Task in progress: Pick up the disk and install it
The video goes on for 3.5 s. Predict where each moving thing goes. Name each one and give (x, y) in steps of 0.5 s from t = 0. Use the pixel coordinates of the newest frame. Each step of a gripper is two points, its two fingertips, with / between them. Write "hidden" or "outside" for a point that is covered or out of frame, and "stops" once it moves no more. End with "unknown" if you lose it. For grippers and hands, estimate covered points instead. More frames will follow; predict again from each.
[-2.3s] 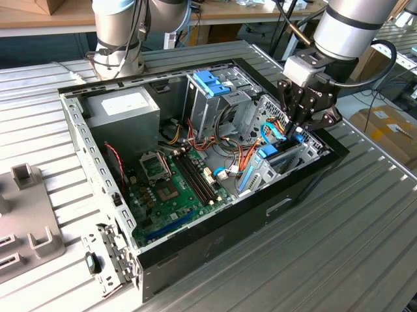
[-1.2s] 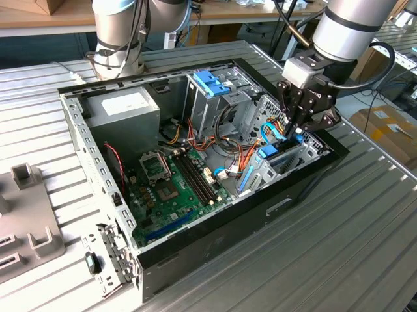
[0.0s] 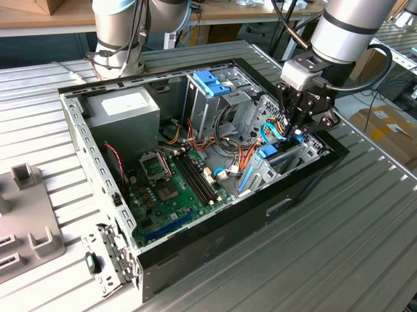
gripper: (289, 135)/(291, 137) (288, 135)/(291, 137) (285, 132)/(295, 140) (286, 130)/(296, 138) (289, 125)/(299, 133) (289, 124)/(299, 133) (286, 126)/(296, 134) (285, 126)/(295, 135)

